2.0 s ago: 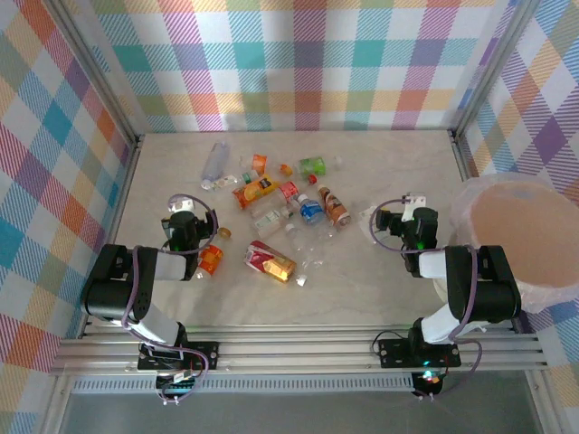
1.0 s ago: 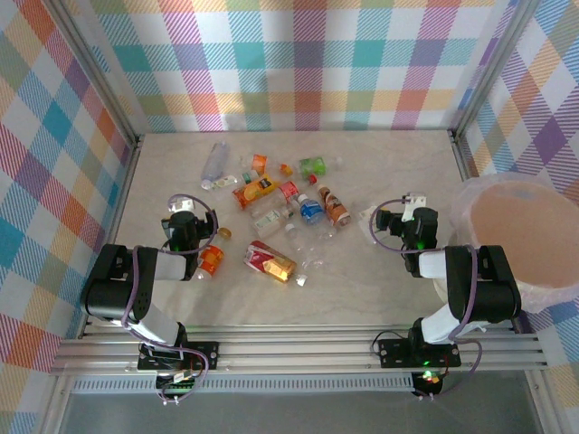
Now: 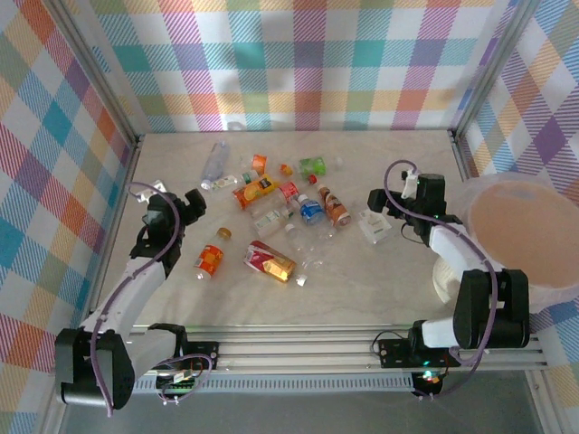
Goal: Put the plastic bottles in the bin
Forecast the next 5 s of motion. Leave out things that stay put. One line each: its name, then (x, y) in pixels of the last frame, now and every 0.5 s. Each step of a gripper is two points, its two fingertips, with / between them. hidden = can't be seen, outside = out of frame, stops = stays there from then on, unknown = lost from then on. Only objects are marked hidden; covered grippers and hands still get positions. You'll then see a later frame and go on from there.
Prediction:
clear square bottle with white label: (374, 225) (374, 225) (373, 224) (370, 220) (374, 195) (403, 154) (479, 148) hidden hidden hidden hidden
white bin with plastic liner: (514, 246) (514, 246) (514, 246) (514, 246) (514, 246) (514, 246) (514, 246) (514, 246) (512, 244) (508, 236) (502, 226)
robot's left gripper: (162, 210)/(192, 195) (183, 240)/(206, 218) (184, 250)/(206, 227) (181, 253)/(202, 230) (196, 232)/(220, 213) (247, 206)/(271, 204) (290, 197)/(313, 203) (287, 190)/(311, 195) (280, 190)/(307, 192) (271, 195)/(299, 194) (269, 197)/(297, 195)
robot's right gripper: (372, 196)/(399, 201) (364, 214)/(390, 208) (359, 233)/(383, 220) (360, 233)/(379, 220) (363, 213)/(384, 201) (377, 173)/(405, 165) (448, 156)/(486, 159) (505, 200)/(543, 215) (481, 222)/(509, 241) (463, 204)/(487, 222) (458, 202)/(485, 224)

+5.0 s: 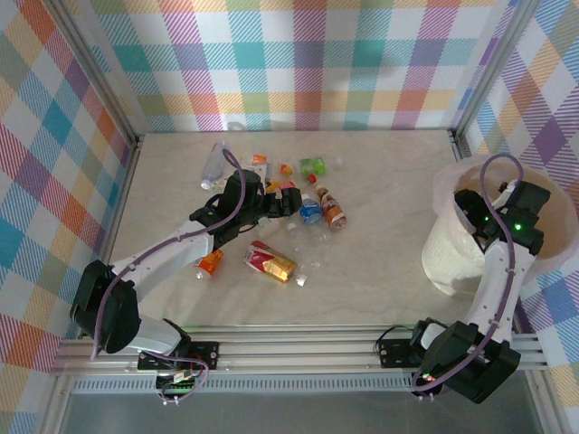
orange-label bottle with gold cap: (212, 254) (212, 254) (212, 254) (212, 254) (212, 254) (212, 254) (213, 250) (225, 225) (257, 198) (306, 193) (311, 194)
robot's left gripper: (269, 197)/(297, 195) (263, 198)/(293, 195) (237, 207)/(269, 200) (197, 222)/(229, 210) (194, 252)/(225, 240) (204, 275)/(234, 265) (211, 278)/(229, 273) (210, 257)/(227, 251) (265, 216)/(278, 215) (311, 217)/(319, 222) (318, 217)/(324, 223)
robot's right gripper: (458, 202)/(485, 224) (462, 201)/(491, 223) (485, 194)/(520, 219) (463, 167)/(497, 182) (384, 169)/(410, 165) (340, 172)/(366, 164) (339, 171)/(366, 164) (337, 174)/(364, 170) (324, 178)/(343, 174) (304, 190)/(316, 182) (302, 188)/(308, 184)

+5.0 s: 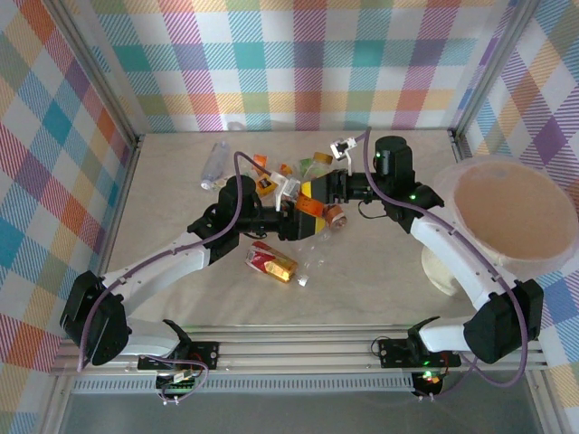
orange-label bottle with gold cap: (311, 194) (317, 193) (375, 170) (432, 146) (466, 185) (493, 220) hidden hidden hidden hidden hidden
robot's left gripper: (318, 217)/(324, 223) (311, 213)/(325, 221) (285, 206)/(311, 208) (271, 201)/(300, 200) (271, 202)/(299, 198) (273, 201)/(302, 197) (268, 202)/(298, 197) (260, 207)/(290, 198) (238, 220)/(268, 206) (231, 226)/(261, 211) (256, 217)/(286, 210)
robot's right gripper: (302, 188)/(308, 184) (308, 182)/(319, 179) (348, 163)/(367, 159) (423, 137)/(448, 136) (484, 161)/(511, 166) (490, 209)/(514, 216) (477, 211)/(508, 222) (476, 203)/(514, 218) (464, 175)/(508, 188) (350, 168)/(384, 162) (330, 196)/(360, 195)

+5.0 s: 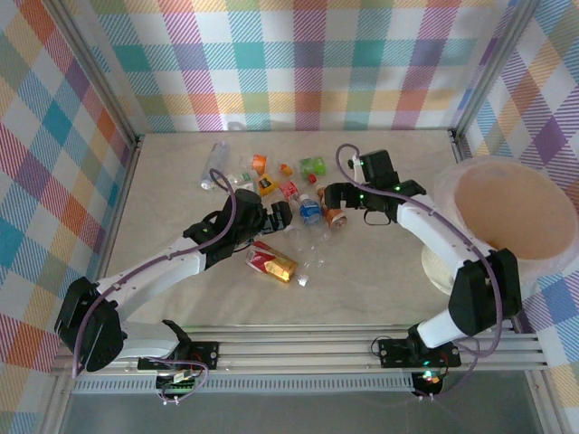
brown coffee bottle: (331, 208) (331, 208) (330, 208) (332, 207) (339, 196) (347, 182) (373, 164) (447, 146) hidden hidden hidden
robot's left gripper: (255, 217)/(285, 210) (264, 217)/(293, 211) (266, 219)/(295, 212) (270, 224)/(299, 217) (282, 220)/(308, 215) (302, 213)/(325, 213) (312, 210)/(334, 212) (313, 209)/(335, 211) (327, 204)/(348, 207) (349, 204)/(369, 209) (347, 206)/(367, 212)
robot's right gripper: (330, 196)/(360, 194) (323, 209)/(348, 208) (322, 209)/(343, 207) (323, 210)/(341, 208) (331, 212)/(346, 210) (337, 192)/(353, 190) (356, 169)/(374, 164) (433, 149)/(456, 149) (493, 170)/(517, 176) (525, 200)/(548, 211) (530, 214)/(553, 229)

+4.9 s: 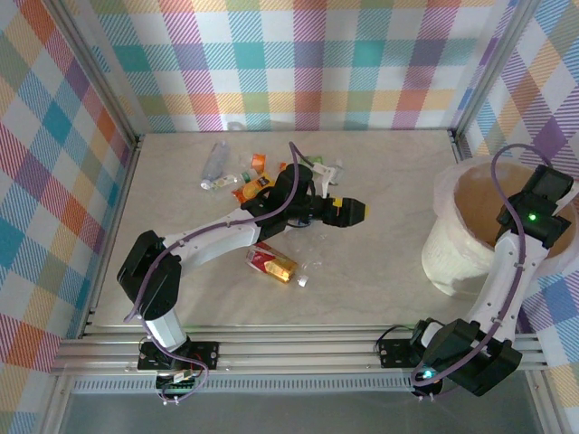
red and gold bottle: (273, 263) (273, 263) (273, 263) (273, 263) (273, 263) (273, 263) (274, 264) (276, 263) (274, 255) (275, 234) (286, 217)
robot's left gripper: (347, 206)/(368, 212) (344, 207)/(366, 212) (335, 206)/(359, 210) (312, 206)/(340, 206) (266, 229)/(296, 216) (236, 258)/(261, 236) (251, 261)/(270, 235) (257, 263)/(271, 243) (254, 253)/(266, 237) (260, 213)/(276, 202) (279, 190)/(296, 183)
robot's right gripper: (531, 212)/(554, 226) (531, 214)/(560, 234) (507, 194)/(539, 215) (429, 169)/(465, 175) (359, 181)/(384, 174) (330, 191)/(354, 184) (336, 189)/(362, 182) (340, 190)/(366, 183) (339, 190)/(365, 183) (322, 204)/(342, 194) (296, 217)/(310, 204)

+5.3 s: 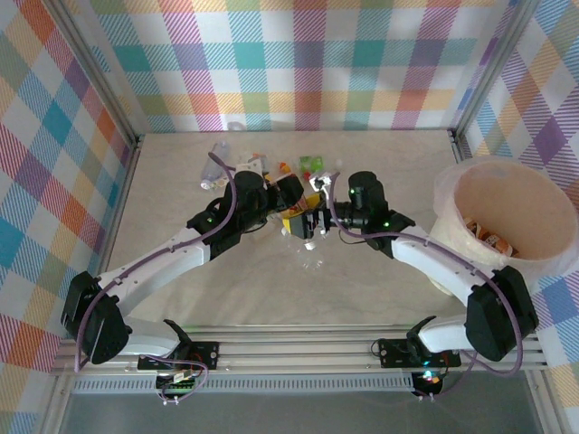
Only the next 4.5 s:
red and gold bottle: (293, 207) (294, 204) (310, 195) (332, 183) (387, 158) (447, 143) (477, 168) (507, 192) (531, 212) hidden
robot's left gripper: (281, 189)/(298, 183) (281, 186)/(298, 180) (275, 186)/(302, 177) (280, 177)/(304, 174) (291, 184)/(315, 183) (299, 187)/(322, 188) (307, 193)/(330, 193) (332, 201)/(354, 203) (328, 199)/(351, 199) (319, 198)/(345, 197)
robot's right gripper: (285, 220)/(300, 204) (280, 217)/(291, 206) (285, 210)/(298, 200) (318, 192)/(337, 183) (368, 153)/(391, 148) (430, 145)/(457, 146) (487, 179)/(516, 187) (502, 210)/(530, 220) (506, 216)/(541, 230) (495, 202)/(534, 220)

